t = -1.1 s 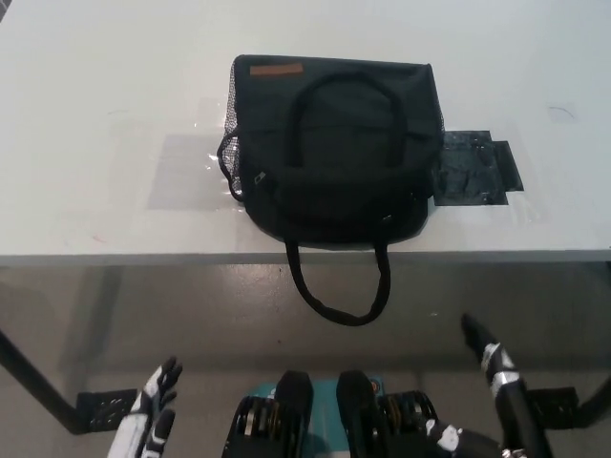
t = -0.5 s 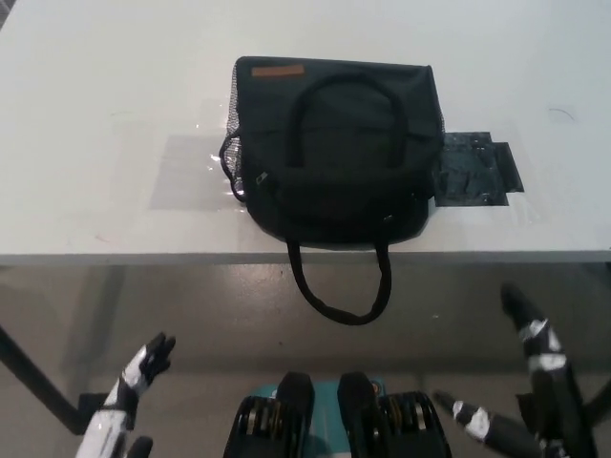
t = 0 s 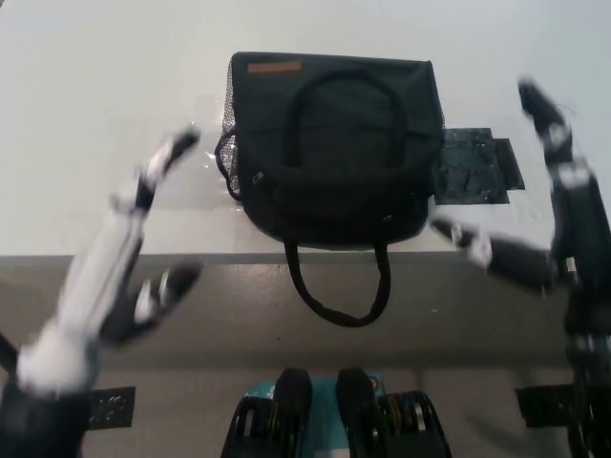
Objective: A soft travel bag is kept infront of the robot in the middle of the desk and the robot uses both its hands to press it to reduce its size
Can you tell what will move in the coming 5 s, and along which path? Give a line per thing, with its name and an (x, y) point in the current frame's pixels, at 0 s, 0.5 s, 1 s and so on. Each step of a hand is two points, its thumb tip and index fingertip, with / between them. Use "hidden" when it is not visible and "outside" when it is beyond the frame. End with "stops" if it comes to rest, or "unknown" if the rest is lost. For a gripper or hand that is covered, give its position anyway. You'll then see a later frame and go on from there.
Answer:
black soft travel bag: (335, 150) (335, 150) (335, 150) (335, 150) (330, 145) (327, 151) (314, 176) (308, 194) (305, 197) (311, 190) (318, 179)
left hand: (198, 269)/(197, 133) (281, 86)/(232, 0) (309, 57)/(254, 0) (363, 70)/(311, 22) (390, 74)/(332, 30) (382, 111)/(325, 63) (361, 161)/(311, 115) (351, 197)/(304, 151) (348, 201)/(301, 154) (338, 186)/(290, 136) (303, 153)/(258, 94)
right hand: (432, 222)/(523, 82) (384, 99)/(458, 0) (327, 78)/(391, 0) (333, 90)/(372, 0) (353, 94)/(399, 2) (341, 130)/(381, 37) (327, 179)/(365, 96) (319, 214)/(351, 142) (315, 220)/(340, 153) (319, 204)/(349, 133) (334, 170)/(363, 81)

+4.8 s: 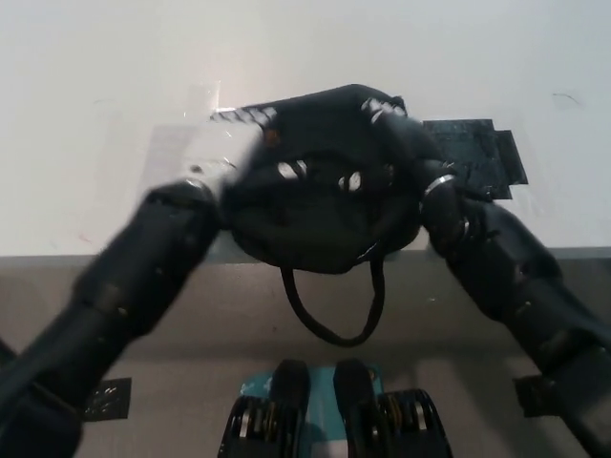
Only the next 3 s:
left hand: (323, 167)/(275, 112) (294, 162)/(253, 99) (295, 219)/(254, 147) (261, 273)/(217, 181) (181, 451)/(180, 345) (196, 440)/(204, 381) (184, 422)/(195, 367)
right hand: (326, 182)/(367, 103) (350, 165)/(375, 67) (390, 185)/(436, 69) (451, 230)/(540, 77) (455, 402)/(538, 249) (424, 429)/(487, 318) (429, 418)/(495, 324)

